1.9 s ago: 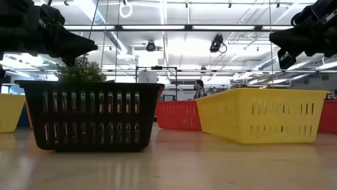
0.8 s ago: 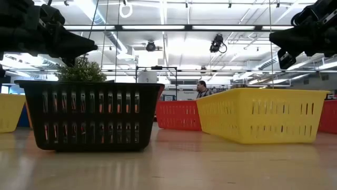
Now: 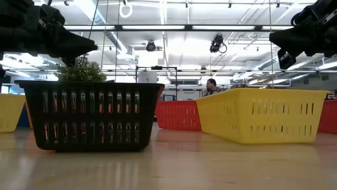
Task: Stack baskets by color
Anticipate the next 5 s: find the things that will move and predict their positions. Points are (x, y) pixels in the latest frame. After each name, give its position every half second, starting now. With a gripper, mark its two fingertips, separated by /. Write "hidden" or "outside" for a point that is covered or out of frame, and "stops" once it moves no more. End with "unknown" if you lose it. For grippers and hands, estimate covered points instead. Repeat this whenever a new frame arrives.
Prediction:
robot's left gripper: (96, 47)/(94, 43) (96, 47)/(94, 43) (96, 47)/(94, 43) (96, 46)/(94, 43) (96, 46)/(94, 42) (96, 45)/(95, 42) (96, 48)/(94, 44) (96, 49)/(94, 46) (96, 50)/(94, 47) (95, 55)/(94, 52) (95, 55)/(94, 52)
robot's right gripper: (269, 38)/(268, 39) (269, 38)/(268, 39) (268, 38)/(267, 39) (265, 9)/(264, 10) (234, 34)/(234, 35) (182, 57)/(182, 57) (163, 86)/(163, 87) (169, 110)/(169, 109) (177, 114)/(177, 113) (189, 115)/(189, 115) (191, 119)/(191, 118)

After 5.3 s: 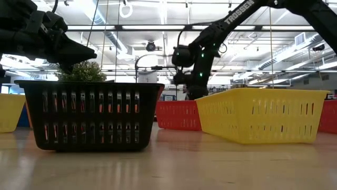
robot's right gripper: (189, 114)/(189, 114) (168, 78)/(168, 80) (130, 92)/(131, 90) (134, 111)/(134, 110) (139, 96)/(139, 96) (156, 100)/(156, 100) (163, 108)/(163, 108) (168, 100)/(168, 100) (189, 102)/(189, 102) (192, 107)/(192, 106) (197, 109)/(197, 108)

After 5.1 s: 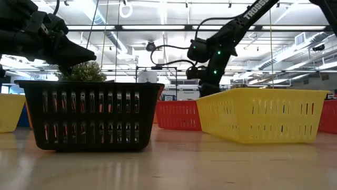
robot's right gripper: (199, 111)/(199, 110) (193, 112)/(193, 112) (184, 108)/(184, 108) (176, 114)/(176, 113) (171, 111)/(171, 110) (173, 99)/(173, 97) (233, 95)/(231, 95) (257, 109)/(252, 107) (257, 116)/(254, 114) (209, 91)/(209, 91) (197, 109)/(197, 109)

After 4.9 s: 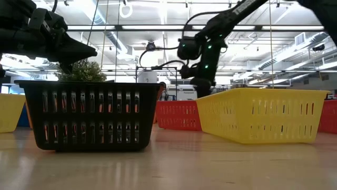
robot's right gripper: (199, 109)/(199, 109) (194, 110)/(194, 109) (200, 88)/(200, 89) (245, 83)/(244, 84) (259, 71)/(257, 77) (207, 8)/(202, 15) (284, 73)/(274, 74) (302, 103)/(281, 100) (280, 110)/(277, 109) (248, 70)/(248, 70) (241, 96)/(241, 96)

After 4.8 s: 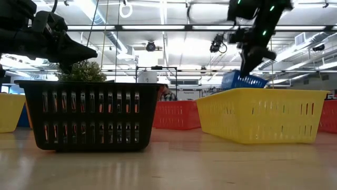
robot's right gripper: (242, 79)/(241, 79) (236, 114)/(236, 114) (230, 113)/(230, 113) (233, 114)/(232, 113) (225, 111)/(224, 110) (223, 103)/(222, 101) (245, 104)/(245, 103) (241, 112)/(241, 112) (236, 111)/(236, 111) (242, 92)/(242, 92) (178, 57)/(178, 58)

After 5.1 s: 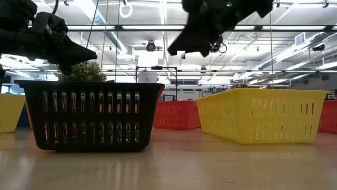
red plastic basket: (177, 115) (177, 115) (177, 115) (178, 105) (211, 69) (254, 79) hidden hidden hidden hidden hidden
robot's right gripper: (168, 53)/(168, 54) (160, 92)/(164, 93) (166, 107)/(169, 107) (174, 104)/(174, 104) (221, 51)/(221, 51) (258, 79)/(257, 79) (254, 97)/(254, 97) (253, 108)/(253, 108) (252, 106)/(251, 106) (252, 98)/(250, 98) (244, 105)/(246, 105)

